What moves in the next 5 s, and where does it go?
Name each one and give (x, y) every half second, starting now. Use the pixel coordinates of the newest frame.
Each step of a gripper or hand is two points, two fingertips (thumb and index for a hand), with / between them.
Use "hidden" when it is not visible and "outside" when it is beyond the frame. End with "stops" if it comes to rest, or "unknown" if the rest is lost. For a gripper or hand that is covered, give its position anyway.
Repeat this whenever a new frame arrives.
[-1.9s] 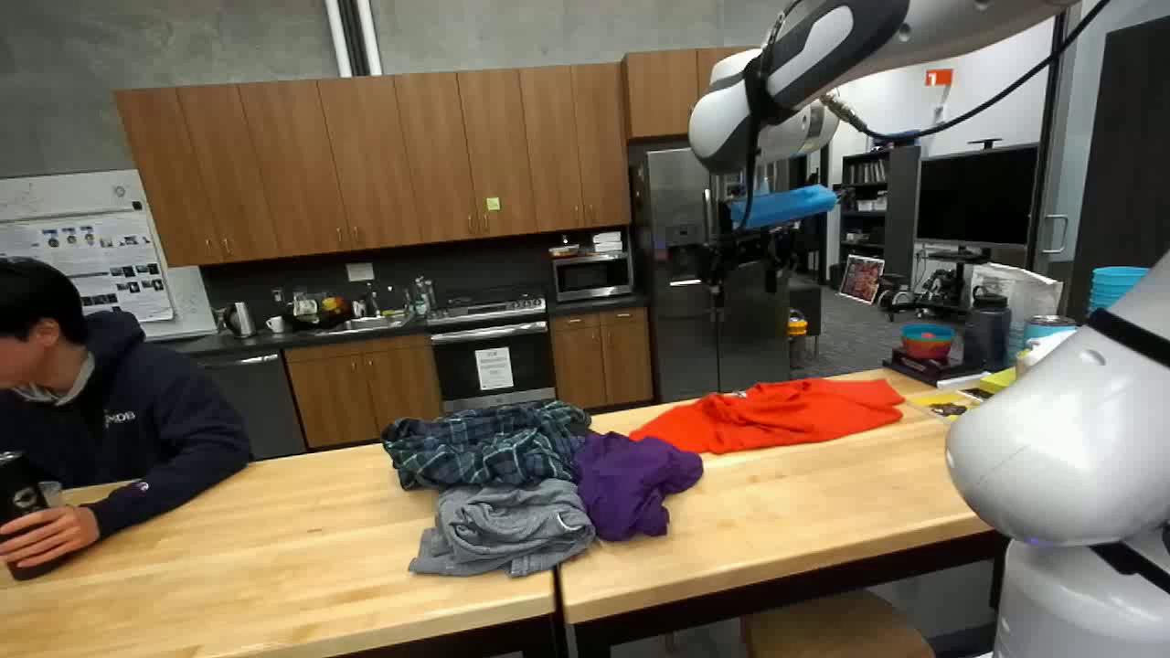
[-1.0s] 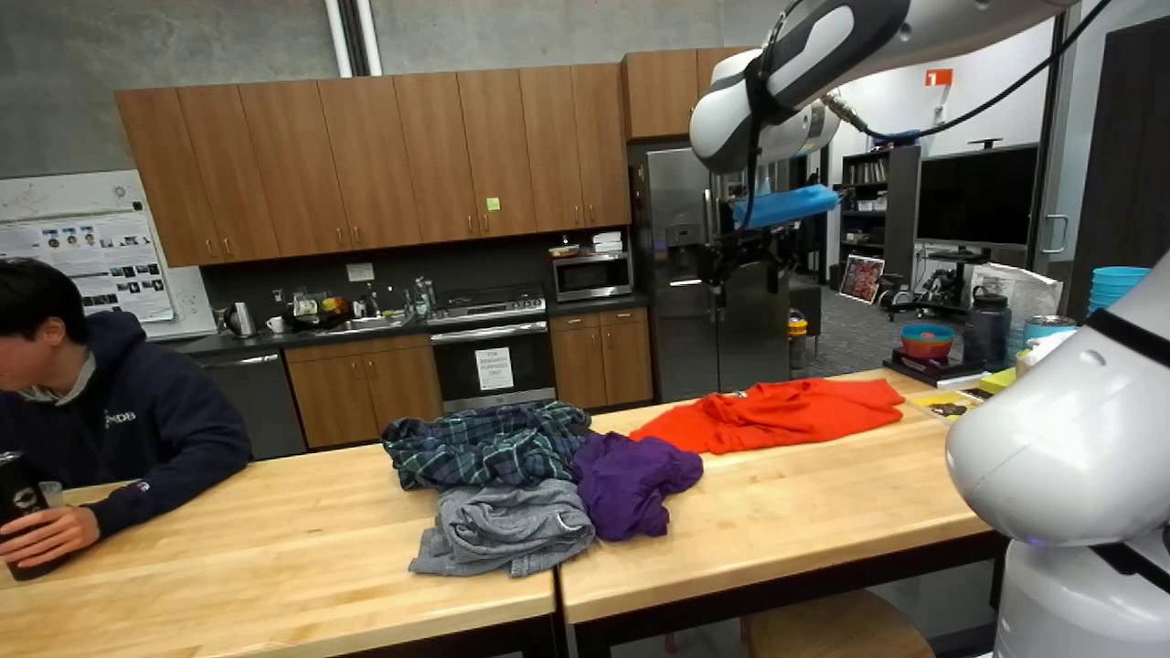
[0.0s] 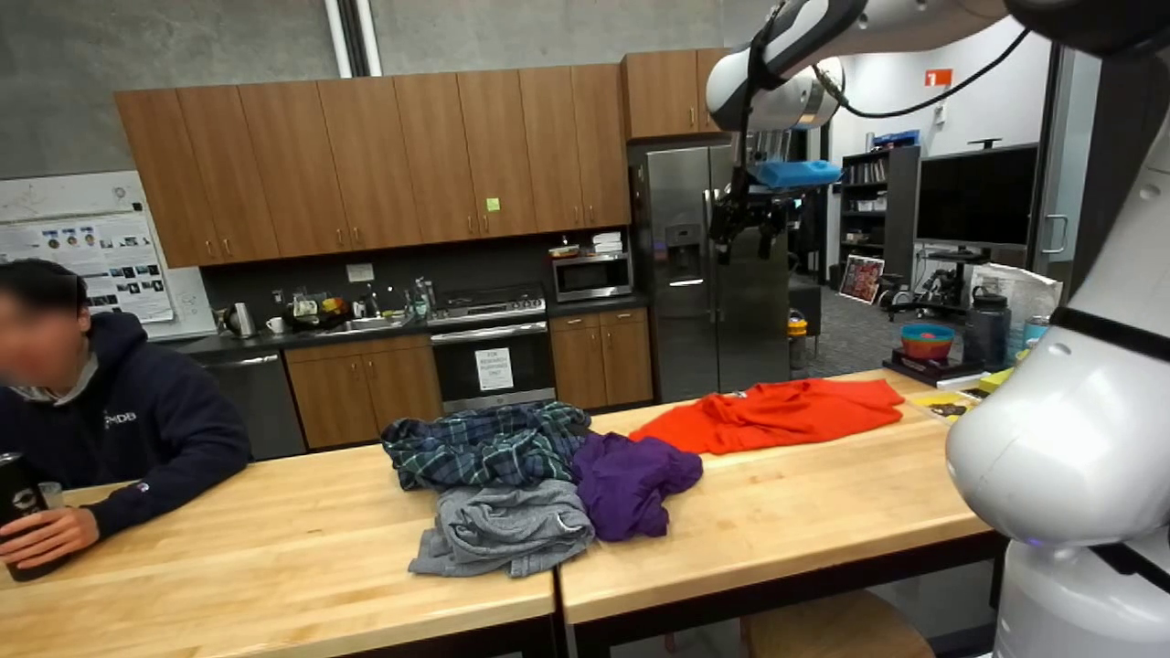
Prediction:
black water bottle: (20, 515) (20, 515) (20, 515) (20, 515) (20, 515) (34, 441) (38, 401) (38, 376) (28, 358) (31, 373) (22, 414)
hand (as seen in the image) on the right: (33, 506)/(0, 532) (33, 507)/(0, 533) (33, 508)/(0, 534) (33, 508)/(0, 534) (33, 508)/(0, 534) (49, 433)/(14, 447) (53, 383)/(15, 395) (50, 347)/(10, 361) (41, 334)/(0, 349) (47, 348)/(3, 360) (40, 388)/(2, 396)
gripper: (761, 261)/(725, 267) (742, 289)/(709, 292) (737, 317)/(706, 322) (738, 327)/(707, 334) (738, 326)/(707, 334) (738, 326)/(707, 334) (738, 326)/(707, 334) (734, 329)/(705, 337) (716, 345)/(691, 353) (702, 351)/(680, 359) (688, 348)/(667, 361)

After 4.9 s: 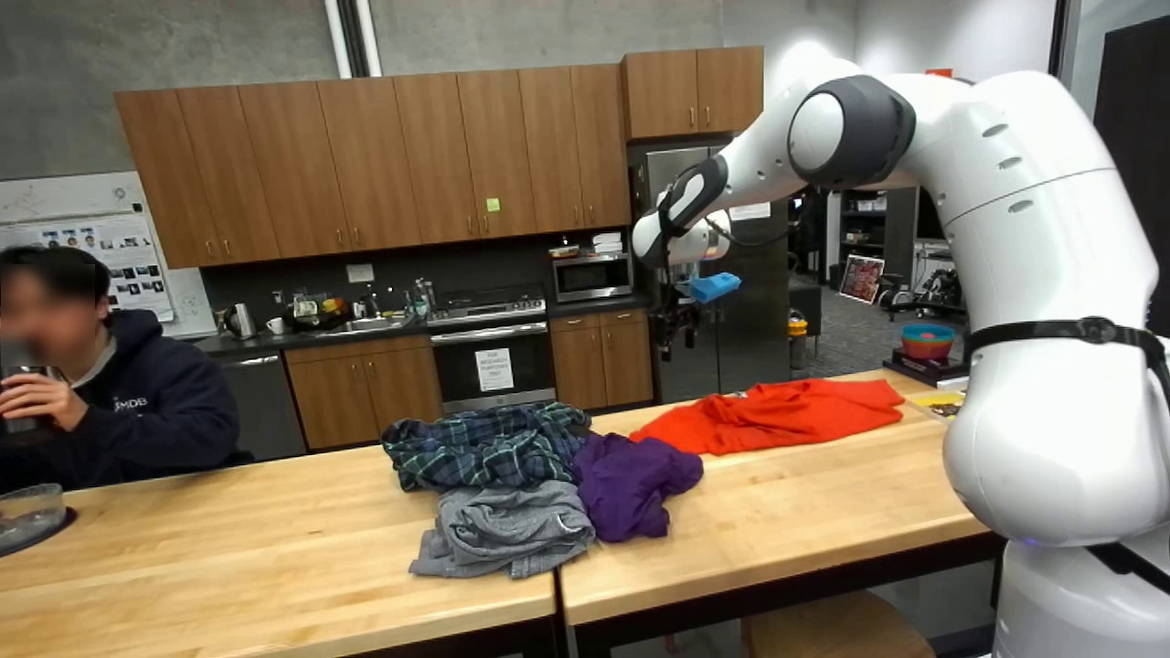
black water bottle: (24, 400) (9, 499) (5, 530) stops
hand (as seen in the image) on the right: (42, 375)/(2, 382) (25, 474)/(0, 487) (22, 509)/(0, 524) stops
gripper: (690, 349)/(668, 361) (691, 346)/(669, 361) (691, 346)/(669, 361) (691, 346)/(669, 361) (691, 346)/(669, 361) (691, 346)/(669, 361) (678, 347)/(652, 359) (670, 369)/(640, 379) (672, 391)/(642, 403) (670, 400)/(640, 413) (667, 409)/(638, 422)

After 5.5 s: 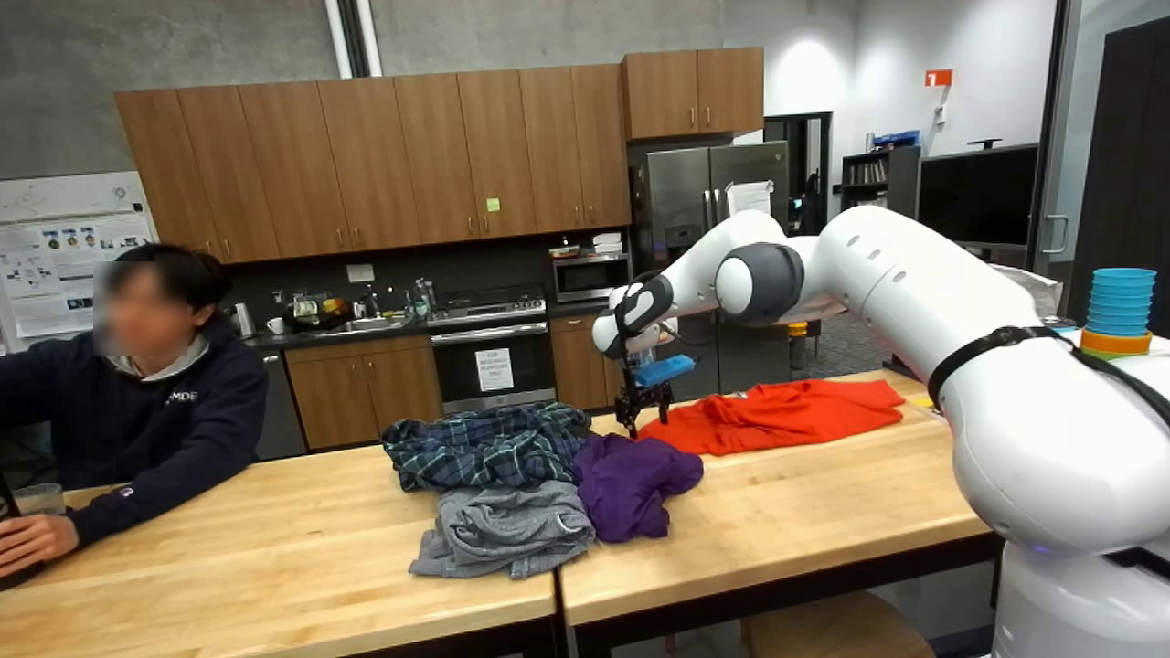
hand (as seen in the image) on the right: (22, 515)/(0, 530) (28, 517)/(0, 533) (30, 517)/(0, 536) (27, 518)/(0, 535) (25, 516)/(0, 532) (24, 493)/(3, 504) (18, 424)/(9, 407) (0, 407)/(0, 398) stops

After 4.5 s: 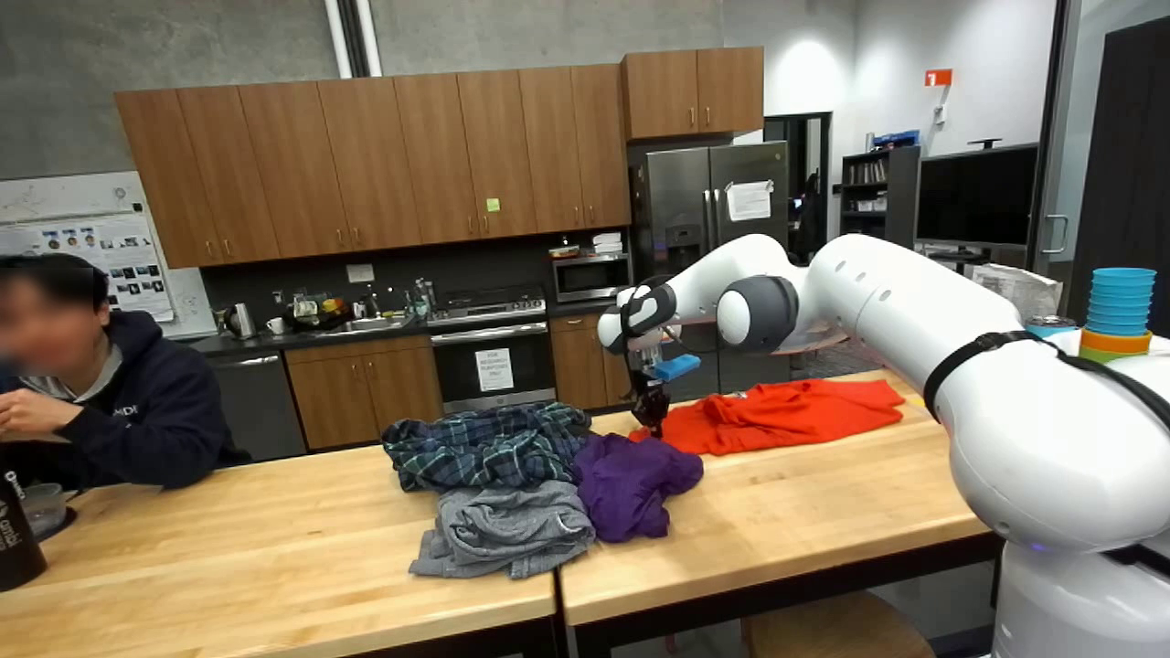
red-orange garment: (773, 413) (775, 412) (776, 412) (779, 411) (786, 410) (794, 408) (803, 407) (809, 403) (811, 401) (817, 399) (826, 397)
hand (as seen in the image) on the right: (2, 400)/(0, 398) (1, 400)/(0, 397) (1, 399)/(0, 395) (0, 398)/(0, 392) (2, 395)/(0, 390) (3, 392)/(0, 387) stops
gripper: (659, 438)/(657, 440) (658, 433)/(658, 433) (661, 417)/(661, 418) (664, 390)/(663, 390) (688, 368)/(688, 368) (731, 376)/(731, 376) (775, 365)/(775, 365) (794, 344)/(794, 344) (803, 338)/(803, 338) (831, 338)/(831, 339) (857, 332)/(857, 332)

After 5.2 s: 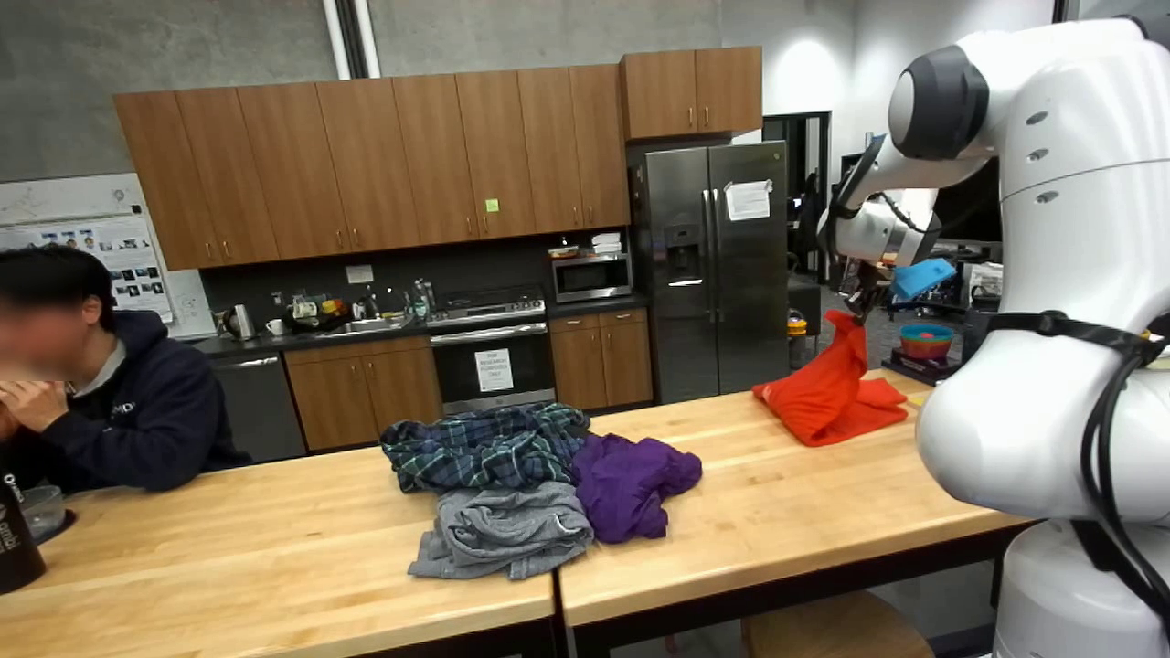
hand (as seen in the image) on the right: (7, 391)/(0, 382) (7, 391)/(0, 375) (6, 410)/(0, 394) (3, 431)/(0, 425) (0, 451)/(0, 455) (16, 484)/(6, 484) (22, 497)/(7, 493) outside outside outside outside
gripper: (859, 323)/(858, 324) (850, 305)/(849, 305) (843, 306)/(843, 306) (850, 307)/(850, 307) (840, 309)/(840, 309) (846, 304)/(846, 304) (860, 301)/(859, 301) (867, 297)/(853, 302) (846, 302)/(822, 312) (793, 320)/(769, 330) (765, 349)/(739, 356)

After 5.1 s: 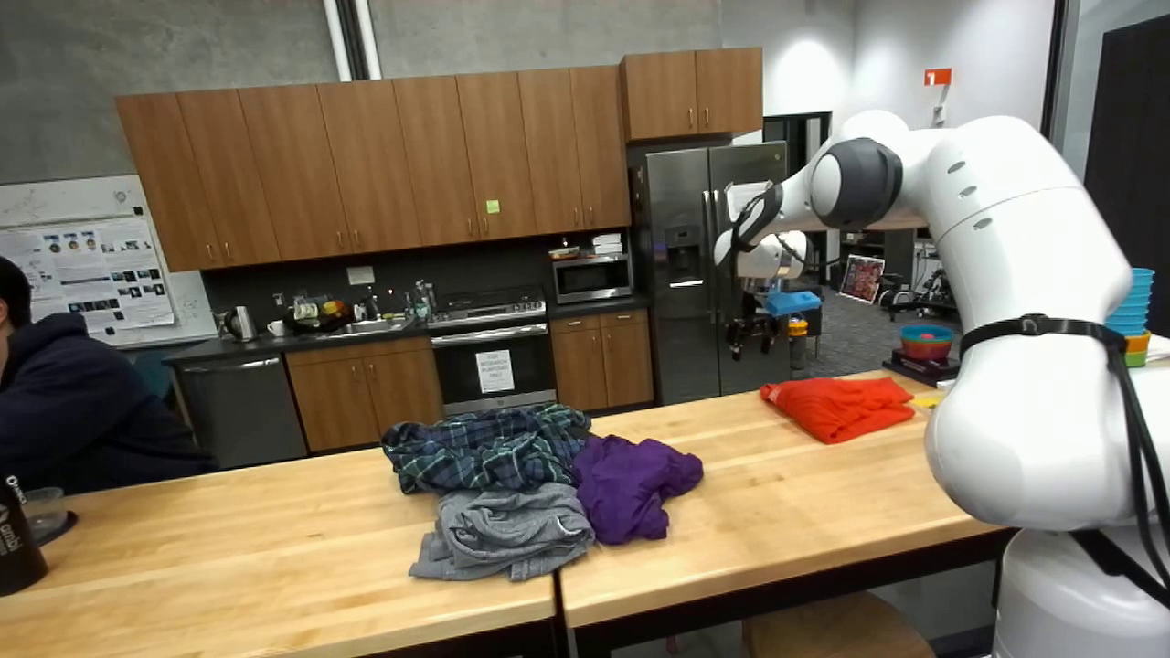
gripper: (764, 352)/(738, 359) (775, 367)/(743, 377) (799, 380)/(765, 392) (819, 381)/(783, 393) (812, 389)/(781, 401) (815, 389)/(804, 393) (803, 381)/(802, 381) (790, 377)/(790, 377) (791, 395)/(790, 395) (808, 395)/(807, 395) (821, 389)/(820, 389)

